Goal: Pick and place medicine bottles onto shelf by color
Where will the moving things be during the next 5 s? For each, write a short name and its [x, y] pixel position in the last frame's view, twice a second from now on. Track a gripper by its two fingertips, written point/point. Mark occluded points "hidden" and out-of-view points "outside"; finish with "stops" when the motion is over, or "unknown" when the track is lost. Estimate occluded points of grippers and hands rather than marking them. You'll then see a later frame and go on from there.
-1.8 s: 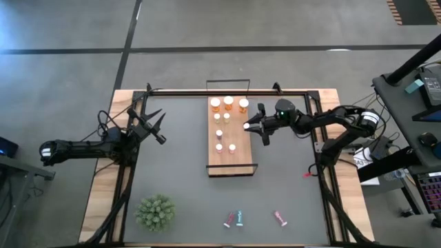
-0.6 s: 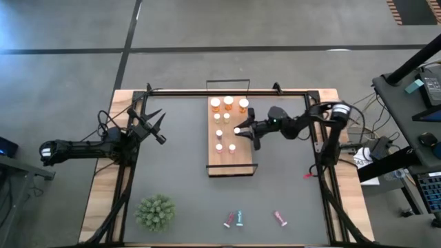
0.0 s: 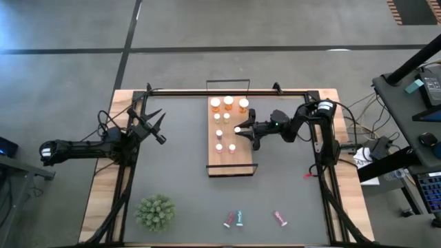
yellow medicine bottle with white cap: [237, 131] [240, 127] [240, 123] stops
right gripper: [234, 127]/[235, 134] [237, 123]/[237, 130] [238, 118]/[238, 125] [238, 116]/[238, 121] [239, 115]/[238, 123] [240, 114]/[239, 123] [241, 115]/[240, 124] [247, 115]/[246, 123] [252, 116]/[251, 124] [253, 119]/[254, 127] [262, 130]/[268, 135]

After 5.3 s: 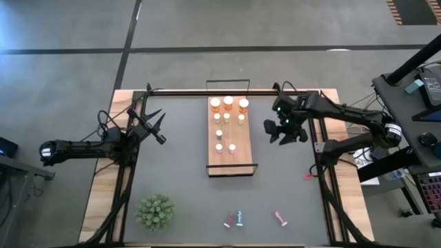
right gripper: [270, 143]/[279, 145] [273, 156]/[282, 158] [276, 162]/[285, 165] [271, 174]/[280, 177] [260, 192]/[269, 195] [249, 207]/[258, 210] [241, 214]/[250, 215] [237, 217]/[246, 218] stops

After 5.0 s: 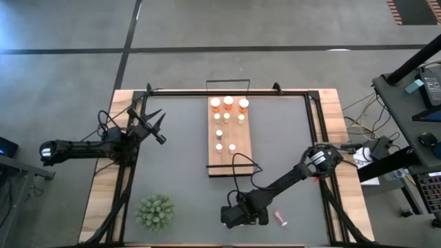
teal medicine bottle with white cap: [240, 218] [240, 218] [240, 218] [240, 218] [240, 218] hidden hidden [275, 149] [268, 144] [259, 137] [250, 132]
right gripper: [236, 218]/[245, 218] [237, 218]/[244, 218] [237, 218]/[243, 218] [237, 218]/[243, 218] [238, 218]/[243, 218] [245, 211]/[251, 211] [266, 191]/[271, 193] [274, 160]/[278, 164] [266, 141]/[269, 146] [256, 133]/[258, 139] [248, 128]/[249, 134]

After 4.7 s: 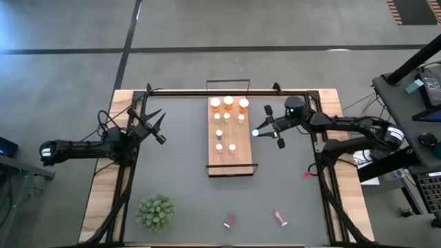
teal medicine bottle with white cap: [255, 134] [247, 130] [242, 129] [239, 131] [237, 133] [234, 135] stops
right gripper: [253, 131]/[254, 136] [245, 127]/[246, 132] [240, 127]/[242, 132] [238, 128]/[239, 134] [235, 131]/[236, 136] [233, 133]/[233, 139] stops

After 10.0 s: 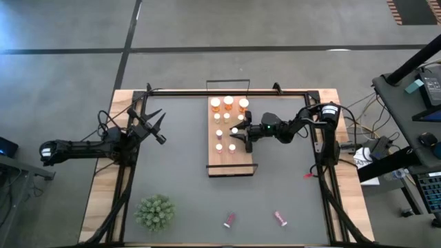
right gripper: [229, 129]/[229, 135] [228, 128]/[228, 136] [231, 128]/[230, 136] [235, 127]/[234, 136] [241, 124]/[241, 136] [251, 125]/[250, 137] [254, 129]/[255, 142] [253, 132]/[254, 143] [261, 149]/[268, 152] [274, 173]/[285, 167] [277, 190]/[286, 183]

